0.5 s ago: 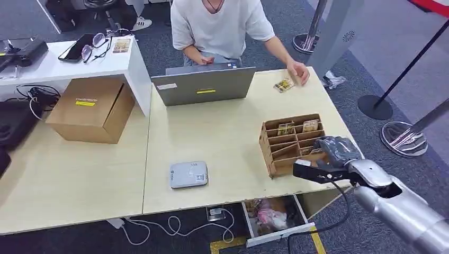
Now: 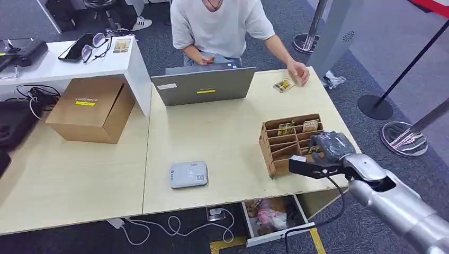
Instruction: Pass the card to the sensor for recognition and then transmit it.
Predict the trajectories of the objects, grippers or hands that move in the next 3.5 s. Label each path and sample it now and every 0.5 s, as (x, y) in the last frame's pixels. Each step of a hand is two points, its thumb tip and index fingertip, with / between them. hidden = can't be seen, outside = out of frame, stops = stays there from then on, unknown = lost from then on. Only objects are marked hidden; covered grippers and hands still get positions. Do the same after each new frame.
robot hand: (315, 156)/(311, 145) (312, 143)/(307, 133) (308, 131)/(303, 120) (296, 116)/(291, 105) (265, 96)/(260, 83) (242, 78)/(237, 65) (241, 71)/(237, 57) (240, 67)/(237, 52)
human hand on the right: (296, 74)/(303, 83) (298, 70)/(300, 80) (300, 66)/(297, 76) (293, 55)/(288, 70) (272, 43)/(268, 60) (257, 43)/(249, 57) (251, 46)/(244, 59) (247, 48)/(241, 60)

